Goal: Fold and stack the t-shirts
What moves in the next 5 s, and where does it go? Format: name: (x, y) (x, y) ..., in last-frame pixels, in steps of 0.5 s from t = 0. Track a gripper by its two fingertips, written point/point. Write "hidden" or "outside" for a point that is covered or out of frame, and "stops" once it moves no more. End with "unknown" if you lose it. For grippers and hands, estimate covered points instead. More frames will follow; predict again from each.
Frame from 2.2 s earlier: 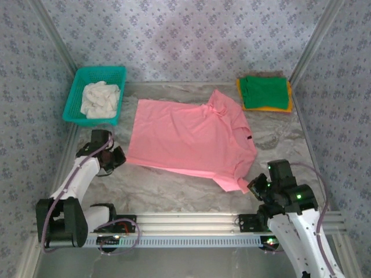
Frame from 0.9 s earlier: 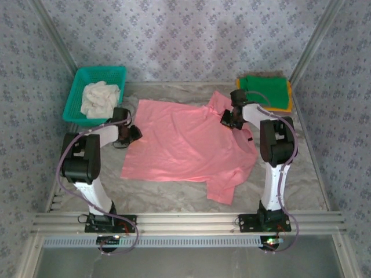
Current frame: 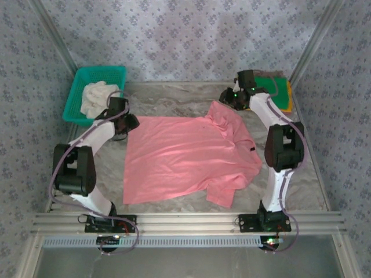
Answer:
pink t-shirt: (190, 157) (190, 157) (190, 157) (190, 156) (194, 148) (192, 149) (192, 149) (193, 149) (193, 146) (193, 143) (194, 142)
robot's left gripper: (129, 123)/(136, 119) (136, 131)/(143, 127) (138, 133)/(145, 130) (138, 134)/(145, 130) (137, 132)/(143, 128) (137, 131)/(144, 127) (138, 131)/(145, 127) (138, 131)/(145, 127) (135, 130)/(143, 127) (130, 122)/(139, 118) (134, 133)/(142, 129)
robot's right gripper: (221, 99)/(226, 102) (210, 106)/(218, 106) (214, 102)/(220, 101) (220, 99)/(220, 99) (236, 86)/(237, 86) (232, 85)/(238, 88) (212, 97)/(220, 100) (216, 108)/(217, 109) (218, 87)/(219, 87) (209, 66)/(214, 70) (244, 109)/(248, 112)

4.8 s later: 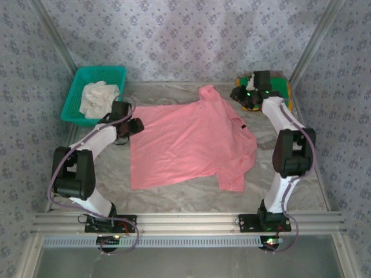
robot's left gripper: (131, 127)/(140, 123) (140, 135)/(147, 132) (140, 136)/(146, 133) (139, 135)/(147, 131) (140, 129)/(148, 126) (141, 125)/(148, 122) (133, 124)/(141, 120) (125, 144)/(136, 138) (117, 185)/(128, 175) (118, 180)/(127, 173) (121, 173)/(121, 173)
robot's right gripper: (232, 94)/(237, 98) (241, 123)/(242, 123) (251, 126)/(251, 126) (256, 129)/(257, 130) (242, 109)/(243, 109) (235, 111)/(235, 112) (242, 104)/(242, 105) (222, 137)/(228, 139) (225, 178)/(233, 181) (226, 181)/(233, 184) (229, 183)/(237, 187)

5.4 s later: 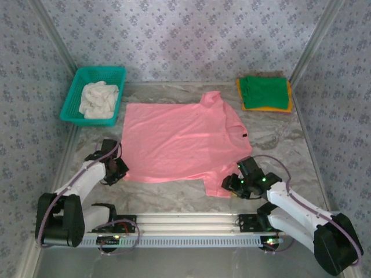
pink t-shirt: (186, 143) (185, 136) (184, 133) (185, 140) (189, 152) (197, 152) (206, 148) (209, 147) (203, 147) (193, 146) (190, 145)
robot's left gripper: (121, 172)/(121, 172) (121, 170)/(121, 170) (112, 133)/(112, 133) (78, 117)/(78, 117) (106, 101)/(106, 101) (125, 88)/(138, 86) (141, 111)/(151, 109) (152, 140)/(157, 138) (134, 140)/(137, 137) (135, 132)/(141, 129) (139, 151)/(144, 148)
robot's right gripper: (223, 186)/(230, 190) (229, 182)/(229, 182) (243, 131)/(244, 131) (302, 124)/(302, 124) (267, 78)/(267, 78) (224, 67)/(232, 70) (236, 83)/(239, 84) (216, 119)/(216, 119) (234, 107)/(235, 107) (224, 88)/(225, 89) (225, 106)/(225, 106)

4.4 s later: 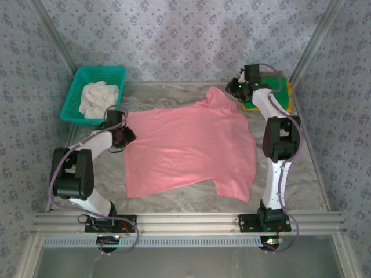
pink t-shirt: (193, 147) (191, 145) (189, 144) (186, 142) stops
robot's left gripper: (128, 137)/(133, 133) (141, 154)/(146, 151) (133, 147)/(139, 143) (132, 143)/(138, 139) (136, 139)/(143, 136) (132, 143)/(139, 138) (126, 141)/(139, 134) (118, 145)/(131, 137) (111, 180)/(120, 169) (115, 177)/(115, 177) (115, 171)/(115, 171)
robot's right gripper: (227, 87)/(228, 88) (223, 101)/(224, 101) (227, 106)/(228, 106) (238, 97)/(238, 97) (219, 83)/(219, 84) (219, 90)/(219, 91) (225, 83)/(225, 83) (223, 93)/(224, 94) (223, 158)/(224, 158) (226, 155)/(229, 155) (225, 179)/(234, 182)

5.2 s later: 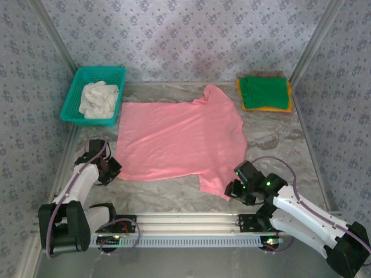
pink t-shirt: (184, 140) (184, 140) (184, 138) (184, 134) (184, 134) (184, 129) stops
robot's left gripper: (116, 170)/(116, 170) (116, 168)/(116, 168) (115, 167)/(115, 167) (114, 160)/(114, 160) (115, 161)/(115, 161) (114, 149)/(114, 149) (114, 146)/(114, 146) (113, 143)/(116, 141) (113, 127)/(121, 123) (123, 150)/(129, 146) (122, 153)/(127, 149)
robot's right gripper: (226, 193)/(235, 198) (223, 193)/(225, 195) (232, 172)/(232, 172) (235, 160)/(235, 160) (236, 154)/(236, 154) (236, 140)/(237, 140) (237, 136)/(237, 136) (238, 136)/(238, 136) (239, 118)/(245, 124) (225, 143)/(231, 148) (218, 144)/(224, 148)

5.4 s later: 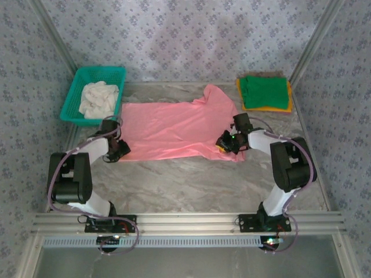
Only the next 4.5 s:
robot's left gripper: (121, 152)/(126, 148) (121, 151)/(127, 148) (121, 151)/(127, 148) (121, 152)/(127, 148) (119, 153)/(125, 149) (118, 153)/(124, 149) (116, 154)/(122, 150) (115, 146)/(123, 141) (133, 142)/(140, 139) (134, 145)/(141, 142)
robot's right gripper: (217, 144)/(218, 146) (217, 130)/(217, 130) (203, 110)/(210, 113) (225, 137)/(232, 141) (230, 147)/(236, 151) (233, 152)/(233, 152) (246, 151)/(246, 151) (239, 137)/(240, 138) (225, 133)/(230, 137) (218, 126)/(223, 129)

